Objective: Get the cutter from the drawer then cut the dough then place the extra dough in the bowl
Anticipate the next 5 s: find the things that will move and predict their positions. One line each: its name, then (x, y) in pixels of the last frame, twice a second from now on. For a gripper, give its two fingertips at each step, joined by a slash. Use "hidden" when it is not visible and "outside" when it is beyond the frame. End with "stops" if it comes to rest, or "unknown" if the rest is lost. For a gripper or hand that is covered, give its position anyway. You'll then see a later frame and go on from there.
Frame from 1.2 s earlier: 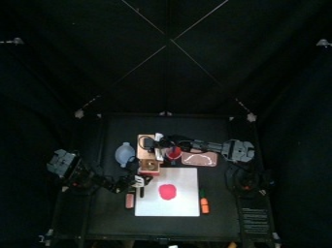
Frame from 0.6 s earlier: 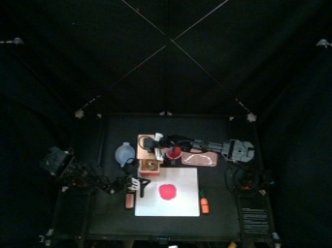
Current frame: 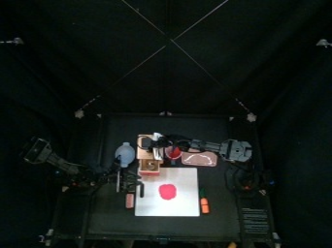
left gripper: (142, 184)/(142, 178) (139, 167)/(137, 158) (135, 159)/(131, 150) stops
right gripper: (151, 152)/(151, 148) (151, 157)/(151, 152) (149, 163)/(149, 157) (149, 165)/(149, 159) (148, 167)/(148, 161) (149, 167)/(149, 162) (149, 168)/(149, 162) (149, 168)/(149, 163) (150, 167)/(150, 164) (150, 167)/(150, 164) (155, 165)/(155, 162)

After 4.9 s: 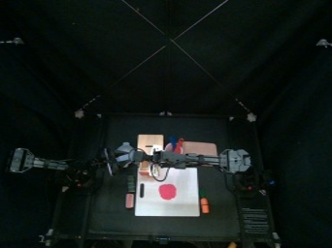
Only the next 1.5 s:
round metal cutter: hidden hidden (186, 181) (180, 186)
right gripper: (151, 165)/(151, 162) (167, 165)/(167, 163) (186, 181)/(186, 178) (181, 186)/(181, 184)

